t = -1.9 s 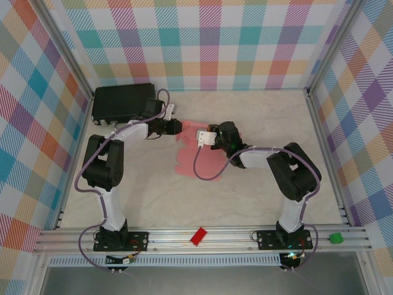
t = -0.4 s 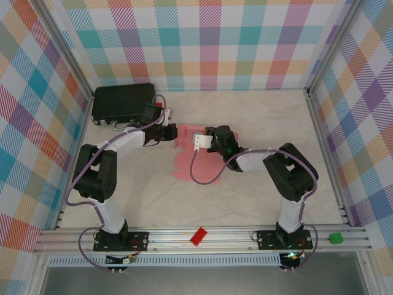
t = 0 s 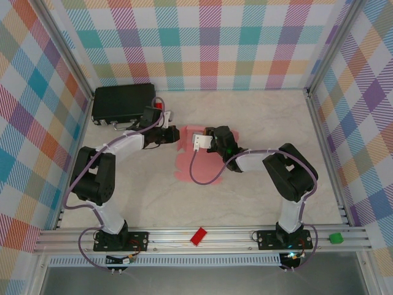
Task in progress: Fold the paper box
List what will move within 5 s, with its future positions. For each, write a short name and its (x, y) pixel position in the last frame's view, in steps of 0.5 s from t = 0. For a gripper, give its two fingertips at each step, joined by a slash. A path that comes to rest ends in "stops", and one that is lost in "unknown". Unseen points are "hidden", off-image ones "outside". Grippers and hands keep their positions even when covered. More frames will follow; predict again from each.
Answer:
robot's left gripper: (178, 136)/(179, 136) (185, 139)/(187, 138) (184, 144)/(187, 144) (179, 149)/(187, 148) (158, 135)/(174, 135) (157, 140)/(167, 139) (169, 143)/(178, 143) (176, 144)/(183, 145) (180, 144)/(186, 146) (181, 143)/(188, 144) (183, 141)/(190, 142)

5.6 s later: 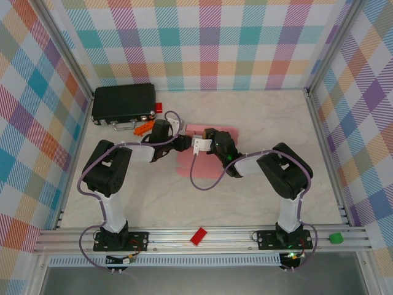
pink paper box: (205, 152) (205, 151) (204, 152) (201, 153) (196, 155) (191, 159) (189, 161) stops
robot's left gripper: (184, 138)/(191, 140) (185, 138)/(190, 139) (186, 138)/(188, 138) (187, 138)/(187, 138) (179, 142)/(179, 142) (173, 144)/(173, 144) stops
robot's right gripper: (205, 132)/(206, 130) (205, 132)/(206, 130) (205, 132)/(205, 130) (203, 138)/(205, 129) (199, 141)/(206, 124) (219, 132)/(234, 119) (235, 136)/(249, 129) (225, 143)/(236, 137) (216, 149)/(224, 142) (210, 152)/(216, 145) (205, 149)/(210, 143)

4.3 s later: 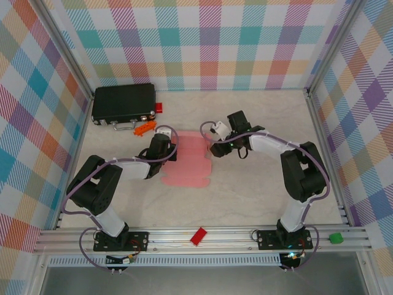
pink paper box: (187, 159) (187, 159) (189, 159) (190, 159) (191, 159) (192, 157) (194, 156) (195, 156) stops
robot's right gripper: (212, 151)/(219, 144) (208, 150)/(214, 144) (204, 149)/(209, 143) (202, 145)/(207, 140) (203, 143)/(207, 139) (204, 140)/(207, 138) (205, 137)/(207, 136) (207, 137)/(209, 135) stops

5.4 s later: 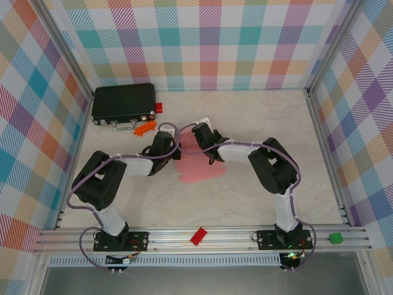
pink paper box: (197, 154) (197, 156) (196, 157) (196, 157) (195, 157) (198, 152) (200, 145) (200, 142) (200, 141) (201, 142) (205, 147)
robot's left gripper: (178, 146)/(178, 146) (178, 146)/(178, 146) (178, 146)/(179, 146) (179, 147)/(179, 147) (178, 146)/(178, 146) (177, 150)/(178, 150) (175, 152)/(176, 152) (177, 151)/(177, 151) (179, 153)/(179, 152) (181, 154)/(181, 154) (185, 165)/(188, 157)
robot's right gripper: (209, 135)/(213, 134) (208, 144)/(216, 140) (207, 146)/(220, 139) (208, 147)/(221, 140) (211, 149)/(225, 142) (228, 154)/(243, 153) (224, 159)/(236, 163) (217, 158)/(225, 162) (215, 154)/(219, 156) (217, 152)/(218, 152) (221, 156)/(222, 156)

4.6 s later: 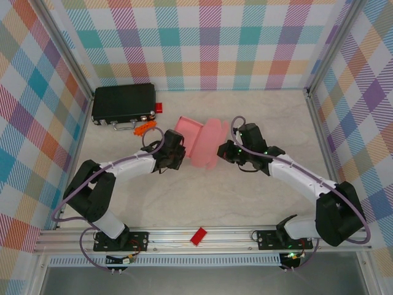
pink paper box: (201, 143) (206, 147) (203, 144) (202, 142) (201, 141) (202, 142) (202, 141) (203, 142) (205, 141) (211, 135) (211, 136)
robot's left gripper: (182, 156)/(182, 155) (185, 166)/(189, 155) (173, 158)/(185, 142) (164, 145)/(182, 141) (173, 147)/(186, 145) (181, 146)/(191, 143) (181, 146)/(192, 142) (170, 145)/(185, 141) (182, 154)/(192, 149) (198, 162)/(208, 157) (182, 150)/(197, 146)
robot's right gripper: (218, 152)/(218, 152) (222, 156)/(223, 156) (223, 151)/(223, 151) (223, 145)/(223, 145) (221, 140)/(222, 140) (217, 134)/(220, 134) (216, 129)/(221, 129) (220, 124)/(230, 124) (235, 136)/(247, 138) (242, 154)/(254, 157) (234, 159)/(243, 165)

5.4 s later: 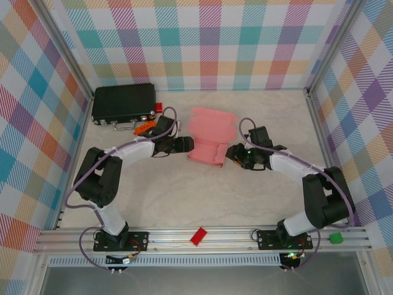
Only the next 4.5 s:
robot's left gripper: (179, 147)/(192, 146) (189, 148)/(197, 147) (191, 155)/(198, 154) (192, 157)/(198, 156) (194, 156)/(198, 156) stops
robot's right gripper: (226, 156)/(233, 161) (224, 151)/(229, 155) (225, 151)/(229, 152) (226, 150)/(229, 151) stops

